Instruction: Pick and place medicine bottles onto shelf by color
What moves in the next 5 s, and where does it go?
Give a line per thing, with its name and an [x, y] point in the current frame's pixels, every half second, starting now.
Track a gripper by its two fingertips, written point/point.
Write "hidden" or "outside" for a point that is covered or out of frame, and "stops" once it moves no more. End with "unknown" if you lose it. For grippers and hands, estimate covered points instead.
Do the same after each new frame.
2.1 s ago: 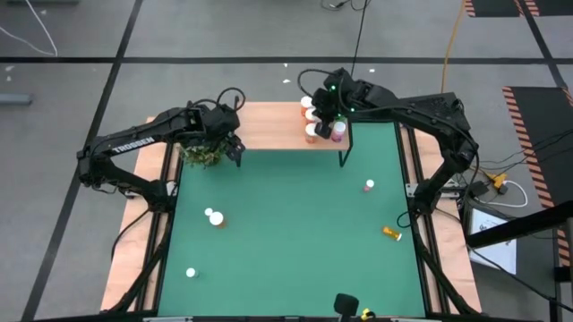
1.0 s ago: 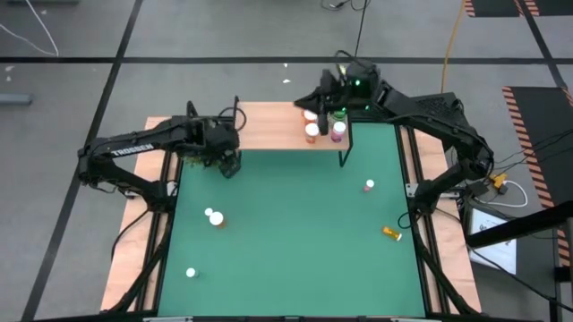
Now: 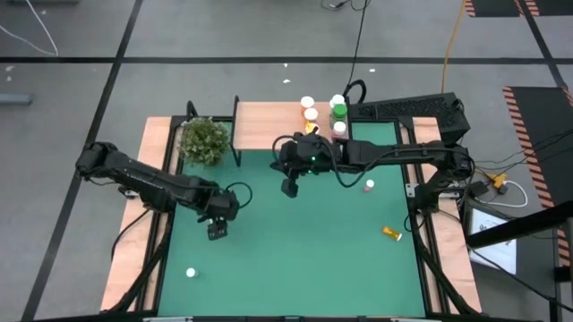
left gripper: [214, 226]/[225, 211] [212, 228]/[221, 211] [214, 228]/[220, 212] [216, 226]/[219, 214] [215, 225]/[218, 214] [235, 193]/[240, 181] [256, 155]/[261, 145] [272, 112]/[281, 105] [275, 112]/[285, 105] [274, 113]/[284, 105] [260, 113]/[271, 102]
right gripper: [271, 168]/[269, 165] [268, 177]/[266, 174] [265, 188]/[264, 186] [264, 190]/[263, 187] [263, 188]/[263, 184] [300, 157]/[299, 153] [332, 131]/[331, 128] [346, 126]/[345, 121] [347, 122]/[346, 116] [347, 121]/[346, 114] [341, 118]/[341, 111]

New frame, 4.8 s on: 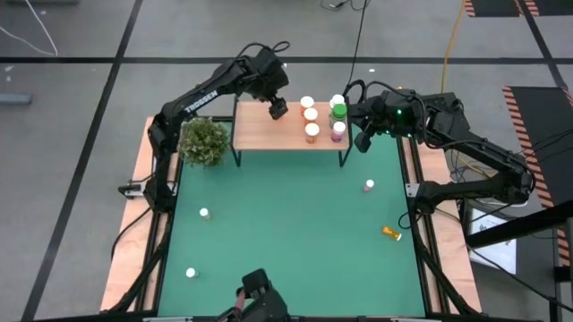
small yellow bottle with white cap: [205, 214] [205, 214] [205, 214] [205, 214] [205, 214] hidden hidden hidden hidden [222, 207] hidden
left gripper: [273, 114]/[284, 105] [240, 111]/[252, 98] [196, 162]/[208, 148] [210, 208]/[216, 194] [250, 211]/[248, 193] [233, 214]/[233, 198] [215, 217]/[218, 204] [207, 218]/[211, 207] [213, 214]/[217, 205] [218, 210]/[223, 203] [257, 162]/[263, 156]
right gripper: [347, 121]/[346, 113] [332, 115]/[333, 108] [297, 131]/[299, 121] [305, 140]/[308, 130] [344, 171]/[349, 163] [337, 179]/[341, 171] [329, 187]/[334, 179] [325, 191]/[329, 184] [324, 190]/[328, 182] [324, 189]/[328, 181] [323, 183]/[326, 175]

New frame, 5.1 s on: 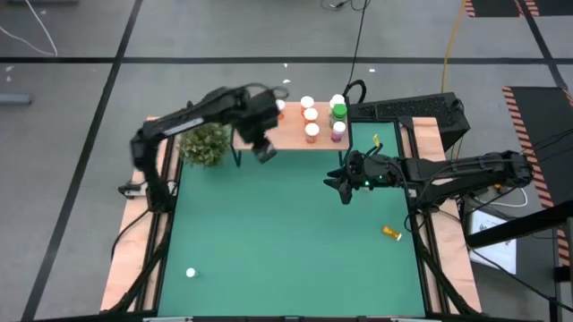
left gripper: [265, 153]/[271, 147] [277, 123]/[283, 117] [276, 123]/[283, 117] [277, 123]/[283, 117] [277, 123]/[283, 117] [275, 126]/[286, 116] [257, 136]/[269, 125] [223, 164]/[234, 151] [210, 223]/[213, 212] [198, 262]/[202, 251] [185, 275]/[194, 265]
right gripper: [323, 182]/[326, 174] [324, 175]/[328, 167] [324, 171]/[328, 163] [324, 171]/[328, 163] [324, 172]/[328, 164] [324, 173]/[328, 166] [324, 174]/[328, 166] [324, 174]/[328, 165] [322, 175]/[326, 168] [317, 192]/[321, 186] [306, 204]/[309, 198]

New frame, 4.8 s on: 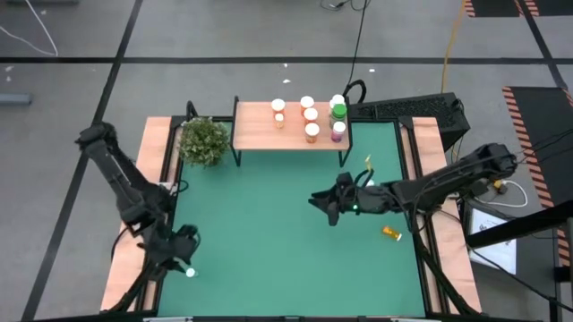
left gripper: [185, 273]/[192, 265] [185, 277]/[195, 266] [187, 278]/[197, 268] [189, 276]/[196, 269] [196, 260]/[202, 253] [223, 217]/[225, 209] [217, 217]/[221, 210] [209, 221]/[215, 215] [210, 220]/[216, 214] [232, 210]/[235, 203] [253, 200]/[255, 193]
right gripper: [308, 200]/[311, 194] [304, 209]/[307, 203] [304, 210]/[306, 204] [304, 210]/[306, 204] [304, 210]/[306, 204] [318, 204]/[320, 197] [321, 199]/[324, 192] [322, 194]/[326, 187] [321, 189]/[324, 183] [316, 185]/[319, 177] [312, 180]/[314, 171]

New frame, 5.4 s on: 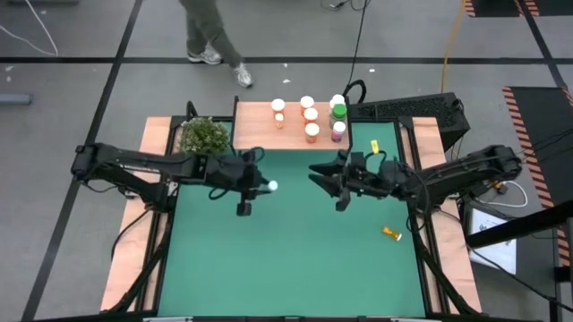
small green bottle with white cap: [272, 187] [276, 171] [277, 157] [275, 145] [273, 135] [271, 131] [271, 138] [273, 143] [276, 143] stops
left gripper: [272, 191]/[272, 183] [278, 177]/[277, 168] [278, 164]/[276, 155] [276, 152]/[273, 144] [276, 143]/[273, 135] [275, 138]/[270, 131] [274, 147]/[270, 139] [274, 152]/[272, 144] [277, 150]/[274, 142] stops
right gripper: [308, 176]/[309, 166] [288, 167]/[288, 149] [269, 161]/[270, 140] [261, 151]/[261, 130] [266, 138]/[265, 116] [263, 140]/[261, 120] [259, 145]/[259, 126] [264, 149]/[266, 130] [272, 152]/[275, 135] [273, 149]/[277, 134] [274, 147]/[278, 135]

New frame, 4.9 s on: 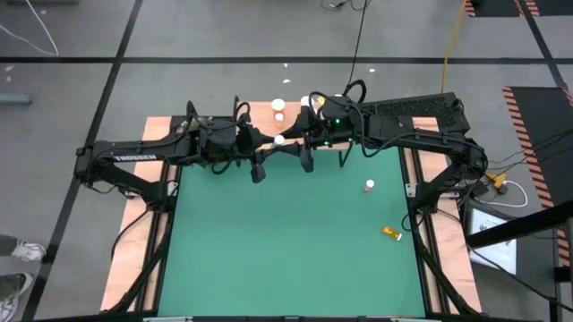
left gripper: [280, 148]/[278, 140] [280, 150]/[278, 141] [273, 155]/[267, 144] [265, 161]/[257, 147] [262, 169]/[254, 154] [261, 173]/[254, 158] [261, 173]/[254, 158] [262, 179]/[257, 163] [278, 206]/[278, 188] [304, 219]/[305, 200] [331, 213]/[329, 194]
right gripper: [274, 148]/[278, 135] [273, 147]/[274, 136] [271, 143]/[272, 133] [269, 140]/[270, 131] [271, 135]/[274, 126] [273, 134]/[277, 124] [273, 132]/[277, 119] [283, 147]/[287, 133] [316, 197]/[321, 186] [344, 227]/[350, 215] [361, 231]/[365, 219]

